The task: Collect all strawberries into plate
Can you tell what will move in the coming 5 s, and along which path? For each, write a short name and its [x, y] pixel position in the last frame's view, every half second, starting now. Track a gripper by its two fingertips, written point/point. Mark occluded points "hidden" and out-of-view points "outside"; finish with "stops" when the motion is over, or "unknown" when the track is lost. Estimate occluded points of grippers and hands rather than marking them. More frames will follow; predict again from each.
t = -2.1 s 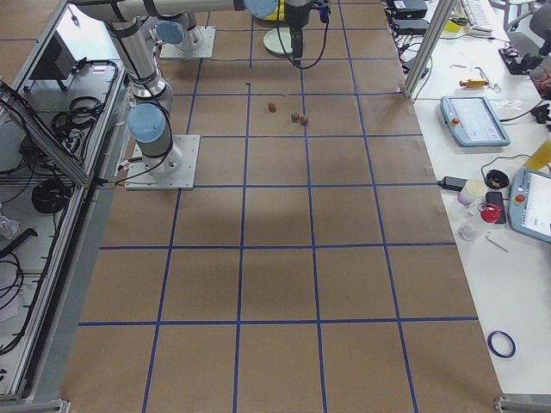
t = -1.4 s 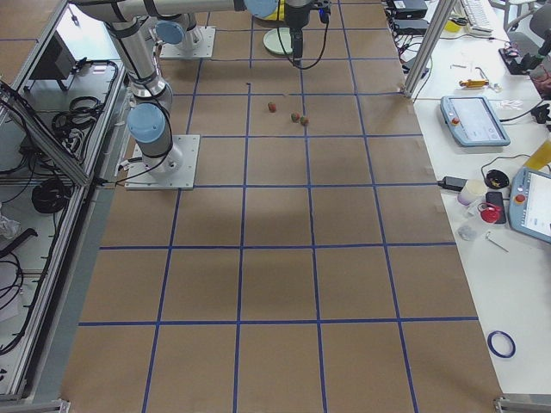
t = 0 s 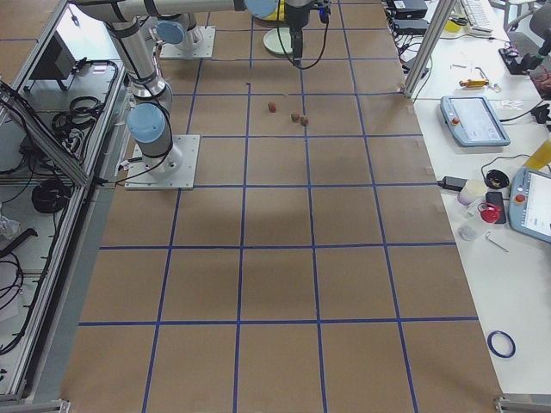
red-green strawberry: [304, 120] [304, 120] [304, 120] [304, 120] [304, 120] [304, 120] [304, 120] [303, 121] [308, 109] [308, 96] [296, 91]
robot's right gripper: [294, 48]/[296, 65] [294, 49]/[296, 65] [295, 52]/[297, 69] [297, 64]/[299, 79] [295, 93]/[298, 108] [304, 107]/[300, 122] [306, 112]/[299, 125] [304, 118]/[299, 126] [310, 114]/[308, 119] [307, 83]/[305, 89] [284, 81]/[283, 87]

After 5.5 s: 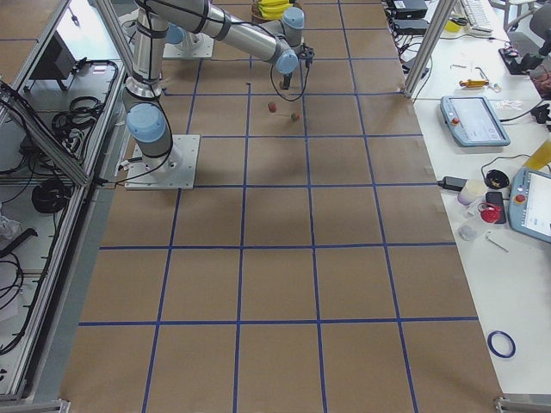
red-green strawberry: [295, 117] [296, 117] [297, 117] [298, 117] [295, 94] [290, 78] [281, 76] hidden hidden hidden hidden
robot's right gripper: [286, 76]/[284, 88] [301, 91]/[299, 107] [297, 107]/[297, 123] [296, 114]/[296, 123] [306, 93]/[305, 99] [285, 68]/[284, 74] [276, 72]/[275, 77] [281, 62]/[279, 76] [276, 89]/[275, 103] [273, 98]/[272, 112] [273, 105]/[273, 110]

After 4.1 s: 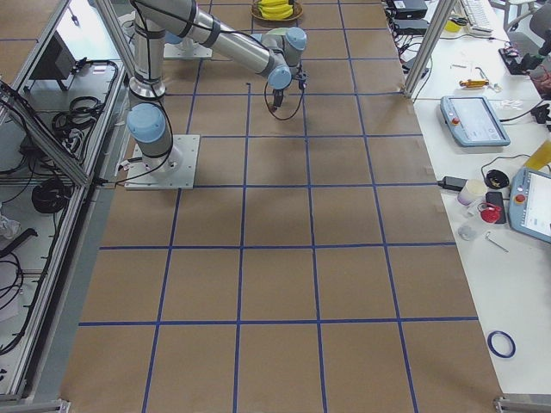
red strawberry: [272, 108] [273, 107] [273, 106] [274, 92] [275, 78] [276, 64] [274, 64] stops
robot's right gripper: [274, 93]/[274, 108] [272, 100]/[272, 112] [274, 104]/[274, 109] [279, 81]/[278, 86] [280, 62]/[279, 68] [278, 60]/[277, 66] [279, 55]/[276, 68] [283, 63]/[281, 78] [298, 84]/[299, 101] [302, 66]/[306, 84] [301, 62]/[306, 78]

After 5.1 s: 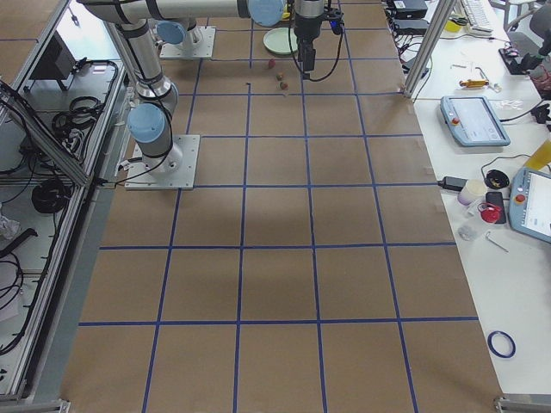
red strawberry: [271, 64] [271, 64] [271, 64] [273, 60] [275, 54] [278, 47] [278, 42] [273, 46] stops
robot's left gripper: [287, 6]/[289, 16] [274, 38]/[275, 50] [272, 52]/[272, 64] [271, 58]/[271, 67] [273, 57]/[273, 62] [280, 38]/[279, 43] [279, 40]/[279, 44] [282, 35]/[282, 48] [282, 54]/[284, 66] [280, 69]/[281, 80] [279, 73]/[279, 78]

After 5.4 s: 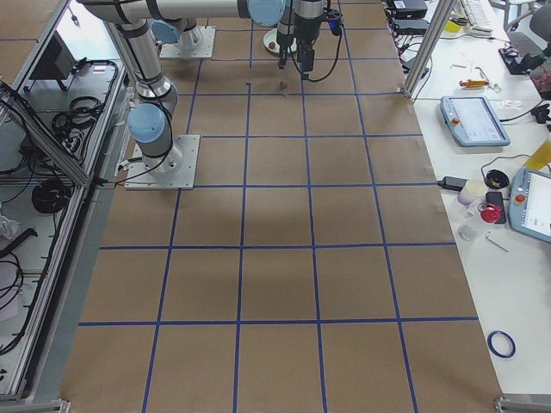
red-green strawberry: [282, 66] [285, 58] [289, 50] [293, 42] hidden hidden hidden hidden hidden [295, 40] [295, 40]
red-green strawberry: [283, 85] [283, 85] [283, 85] [283, 85] [283, 85] [283, 85] [285, 73] [288, 62] [286, 52] [281, 43] [271, 42]
robot's left gripper: [280, 65]/[280, 70] [283, 39]/[283, 44] [280, 33]/[280, 38] [283, 33]/[283, 45] [285, 59]/[289, 71] [283, 76]/[286, 88] [284, 82]/[286, 89] [286, 71]/[287, 75] [285, 44]/[285, 49] [282, 34]/[281, 39] [291, 17]/[289, 28]

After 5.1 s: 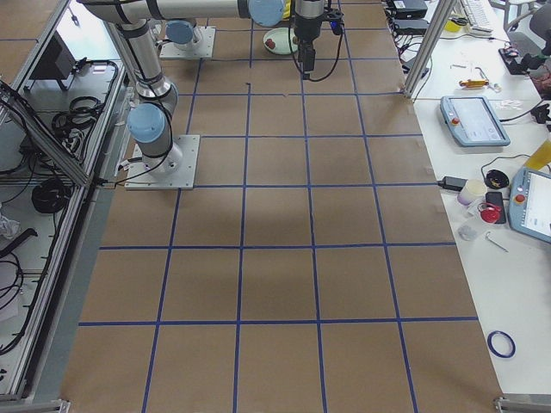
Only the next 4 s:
robot's left gripper: [294, 11]/[292, 23] outside outside outside outside outside outside stops
robot's right gripper: [302, 62]/[306, 78] [302, 61]/[306, 77] [305, 58]/[306, 75] [304, 51]/[303, 68] [296, 44]/[298, 59] [292, 45]/[294, 60] [290, 42]/[293, 57] [292, 38]/[293, 54] [295, 40]/[296, 55]

